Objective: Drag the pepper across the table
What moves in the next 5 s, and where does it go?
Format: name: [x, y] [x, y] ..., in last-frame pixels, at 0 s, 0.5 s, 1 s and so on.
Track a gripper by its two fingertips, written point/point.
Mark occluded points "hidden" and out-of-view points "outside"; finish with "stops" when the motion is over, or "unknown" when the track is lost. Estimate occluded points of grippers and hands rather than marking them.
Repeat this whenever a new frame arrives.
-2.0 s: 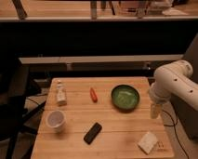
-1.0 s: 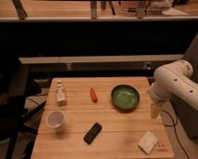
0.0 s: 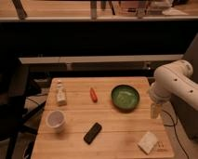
robot's right gripper: [153, 114]/[148, 92] [144, 110]/[137, 89] [139, 106]/[131, 86] [133, 102]/[123, 83] [129, 99]/[119, 80] [127, 96]/[115, 79] [124, 95]/[111, 78] [121, 93]/[107, 78] [118, 93]/[104, 79] [117, 93]/[102, 80] [115, 93]/[100, 81]

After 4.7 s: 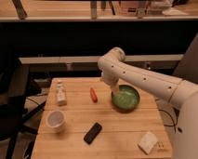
robot's right gripper: [116, 93]/[101, 80] [115, 93]/[100, 81] [114, 94]/[98, 82] [111, 94]/[95, 84] [108, 96]/[93, 87] [107, 96]/[91, 88] [105, 96]/[90, 88] [104, 96]/[88, 89] stops

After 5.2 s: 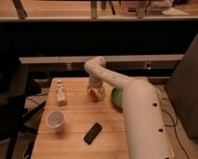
red pepper: [94, 95] [94, 95] [94, 95] [94, 96] [94, 97] [95, 99] [97, 101] [98, 101] [99, 102] [100, 102] [101, 102]
robot's right gripper: [103, 96]/[87, 90] [103, 96]/[87, 90] [103, 97]/[87, 91] [103, 97]/[88, 91] [100, 97]/[91, 93] [96, 95]/[95, 95] [98, 96]/[97, 96] [98, 97]/[97, 96] [100, 97]/[99, 97] [101, 98]/[100, 97] [102, 98]/[101, 98]

